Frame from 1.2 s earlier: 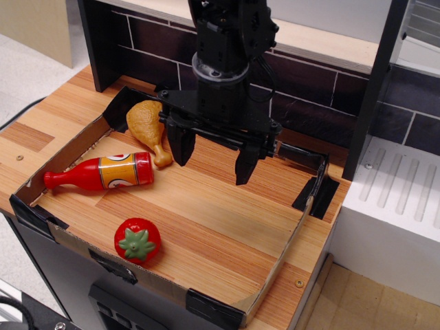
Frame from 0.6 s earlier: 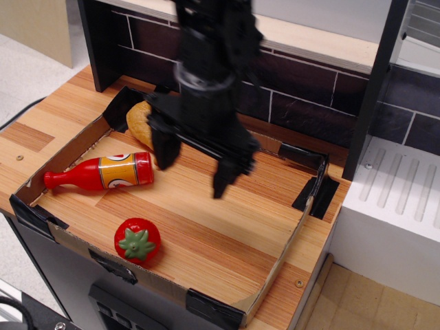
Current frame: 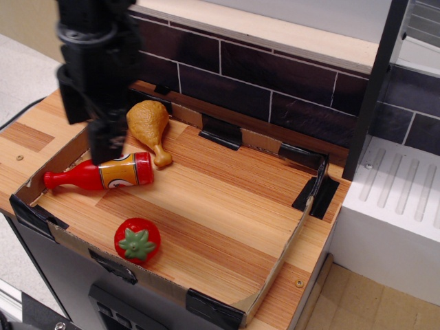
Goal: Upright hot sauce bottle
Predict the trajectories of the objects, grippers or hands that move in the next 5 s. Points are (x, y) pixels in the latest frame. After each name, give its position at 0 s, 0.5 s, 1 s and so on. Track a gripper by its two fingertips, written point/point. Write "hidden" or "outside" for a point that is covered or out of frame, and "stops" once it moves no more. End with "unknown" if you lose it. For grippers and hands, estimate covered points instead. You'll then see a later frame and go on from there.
red hot sauce bottle: (104, 173) (104, 173) (104, 173) (104, 173) (104, 174) (102, 177) (98, 173) (104, 166) (117, 154) (130, 154) (146, 164)
black robot gripper: (76, 124)/(104, 162) (57, 141)/(59, 179) (63, 162)/(57, 203) (71, 169)/(66, 210) (72, 174)/(68, 206) (63, 178)/(59, 200) (51, 169)/(46, 190) (48, 151)/(45, 175) (57, 128)/(59, 155) (78, 120)/(81, 146) (100, 123)/(102, 149)

